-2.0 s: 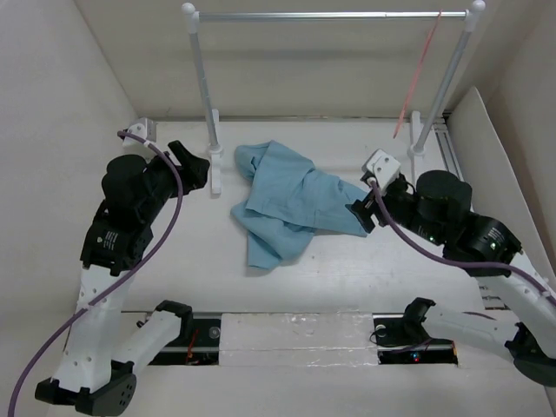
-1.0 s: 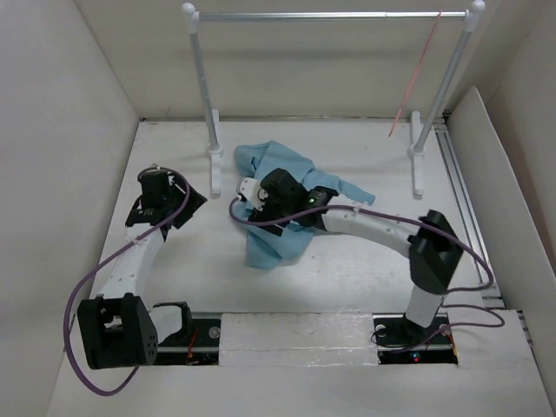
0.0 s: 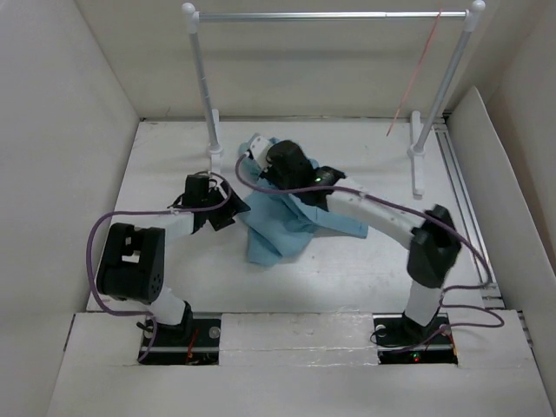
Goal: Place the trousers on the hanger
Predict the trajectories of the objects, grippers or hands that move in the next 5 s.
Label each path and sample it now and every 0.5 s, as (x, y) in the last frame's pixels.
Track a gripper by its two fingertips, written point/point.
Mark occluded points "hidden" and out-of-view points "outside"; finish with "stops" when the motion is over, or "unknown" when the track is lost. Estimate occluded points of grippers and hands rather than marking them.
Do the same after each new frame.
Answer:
light blue trousers: (291, 200) (307, 192) (287, 198) (280, 232) (280, 241) (280, 249) (280, 253) (280, 255) (280, 254) (286, 248) (295, 242)
robot's left gripper: (233, 219)/(248, 208) (255, 205)/(257, 204) (173, 150)/(176, 148) (185, 205)/(187, 203) (170, 204)/(191, 189) (205, 189)/(211, 186) (208, 214)/(211, 213) (198, 173)/(210, 168) (205, 213)/(221, 209) (195, 198)/(197, 197) (165, 135)/(173, 130)
robot's right gripper: (280, 170)/(280, 170) (366, 143)/(366, 143) (335, 101)/(335, 101) (409, 178)/(409, 178) (413, 203)/(413, 203) (390, 255)/(390, 255) (389, 267)/(389, 267) (387, 260)/(387, 260) (382, 251)/(382, 251) (387, 206)/(387, 206) (411, 173)/(411, 173)

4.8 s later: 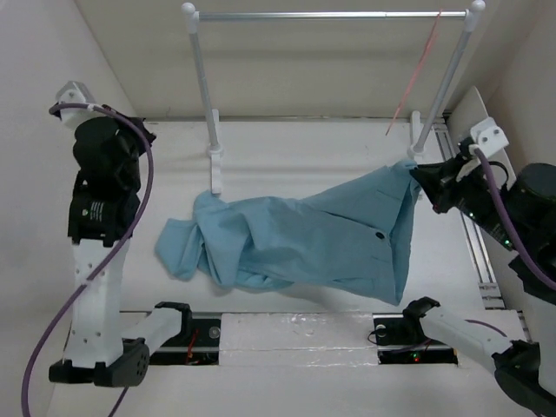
light blue trousers: (298, 240) (290, 247) (285, 250) (288, 248) (295, 245) (295, 248) (293, 247) (272, 207) (276, 236) (285, 251) (296, 244)
robot's left gripper: (142, 120)/(145, 118) (211, 200)/(222, 196) (200, 212)/(219, 205) (189, 186)/(191, 185) (166, 151)/(186, 138) (195, 202)/(214, 194) (200, 197)/(203, 196) (124, 124)/(127, 121) (60, 118)/(63, 114) (134, 148)/(136, 146) (114, 149)/(116, 146)
robot's right gripper: (414, 163)/(414, 163) (387, 226)/(387, 226) (387, 248)/(387, 248) (388, 221)/(388, 221) (417, 191)/(417, 191) (409, 212)/(409, 212) (407, 213)/(407, 213) (417, 193)/(417, 193) (503, 206)/(503, 206) (424, 211)/(424, 211) (420, 191)/(420, 191)

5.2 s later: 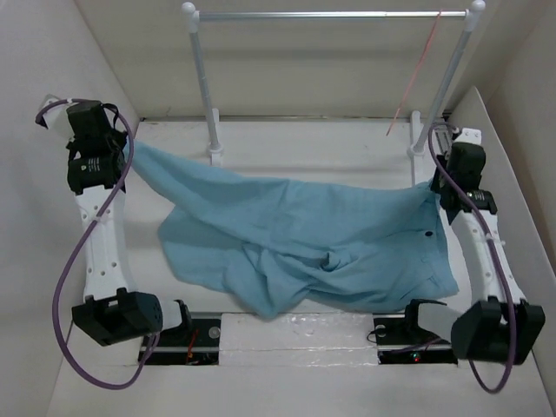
light blue trousers: (301, 236) (301, 229) (301, 228) (301, 228) (301, 230) (301, 231) (301, 231) (298, 229) (297, 228) stops
robot's left gripper: (109, 138)/(111, 135) (145, 146)/(150, 141) (134, 191)/(151, 169) (157, 190)/(161, 185) (150, 159)/(154, 156) (131, 196)/(152, 178) (153, 200)/(157, 197) (142, 159)/(151, 150) (141, 191)/(152, 180) (148, 256)/(159, 234) (153, 245)/(154, 243)
robot's right gripper: (445, 178)/(445, 178) (418, 158)/(436, 162) (368, 177)/(368, 177) (336, 227)/(341, 224) (330, 239)/(334, 236) (335, 232)/(340, 228) (336, 236)/(340, 232) (336, 232)/(341, 228) (336, 233)/(336, 233) (332, 243)/(339, 233) (336, 241)/(343, 230)

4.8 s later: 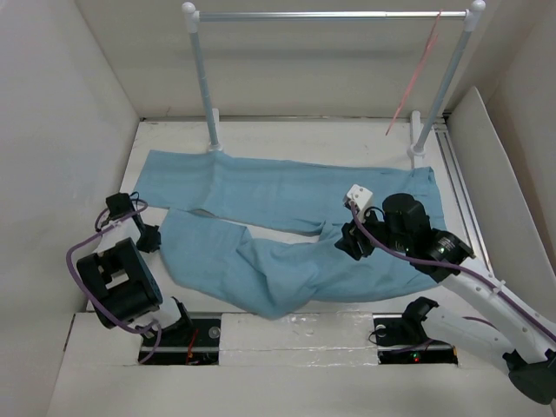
light blue trousers: (297, 228) (287, 227) (287, 227) (288, 227) (286, 225) (284, 225) (283, 225) (288, 223) (296, 224) stops
robot's left gripper: (157, 246)/(158, 244) (113, 238)/(114, 234) (111, 261)/(119, 237) (135, 259)/(136, 257) (107, 238)/(125, 213) (112, 264)/(119, 251) (120, 285)/(124, 271) (125, 250)/(126, 248) (146, 207)/(148, 205) (175, 209)/(176, 207) (163, 208)/(164, 206)
robot's right gripper: (334, 243)/(342, 233) (335, 241)/(344, 230) (333, 247)/(341, 236) (335, 248)/(343, 237) (328, 246)/(335, 235) (330, 245)/(337, 233) (334, 246)/(341, 234) (359, 242)/(369, 236) (396, 260)/(410, 264) (421, 192)/(445, 195) (417, 192)/(433, 195)

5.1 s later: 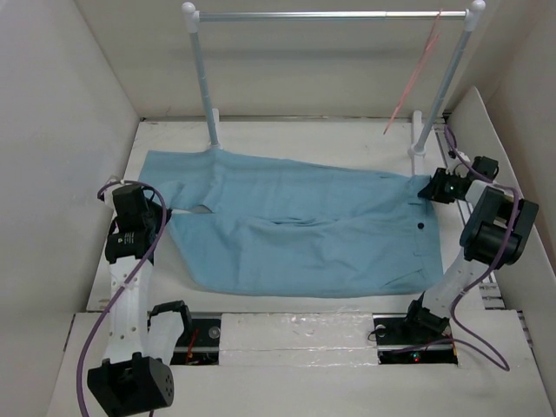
light blue trousers: (297, 225) (307, 210) (311, 204) (310, 203) (308, 202) (304, 196) (301, 189) (297, 182) stops
robot's left gripper: (164, 211)/(165, 209) (158, 203)/(159, 201) (161, 207)/(163, 205) (162, 208)/(164, 206) (151, 210)/(153, 208) (146, 218)/(148, 216) (139, 207)/(141, 205) (147, 170)/(149, 168) (130, 167)/(150, 148) (129, 207)/(141, 185) (138, 178)/(147, 155)
robot's right gripper: (422, 194)/(425, 195) (434, 162)/(435, 162) (441, 199)/(464, 211) (448, 236)/(466, 252) (447, 236)/(457, 246) (459, 240)/(459, 240) (463, 177)/(463, 178) (441, 149)/(441, 149) (428, 157)/(448, 168) (368, 174)/(373, 174) (311, 219)/(318, 214)

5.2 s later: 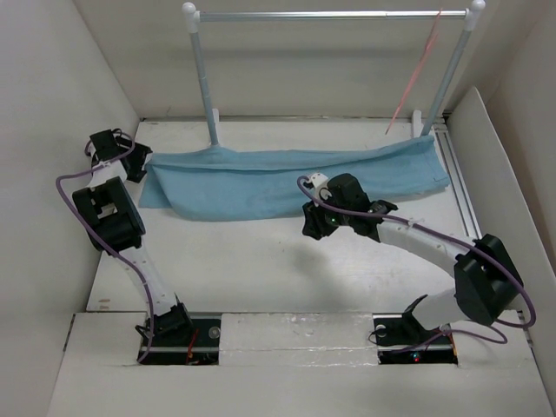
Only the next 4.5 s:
light blue trousers: (294, 181) (287, 181) (281, 182) stops
robot's left gripper: (144, 170)/(149, 153) (136, 166)/(137, 164) (108, 129)/(109, 127) (127, 174)/(143, 160) (122, 195)/(129, 185) (139, 193)/(145, 184) (135, 177)/(140, 168) (139, 175)/(143, 167) (143, 172)/(144, 170) (132, 185)/(133, 183)
robot's right gripper: (303, 231)/(310, 226) (305, 233)/(312, 226) (311, 226)/(317, 221) (329, 204)/(345, 194) (367, 176)/(367, 176) (348, 196)/(349, 195) (334, 213)/(335, 213) (326, 216)/(327, 215) (324, 217)/(325, 216) (320, 221)/(321, 220)

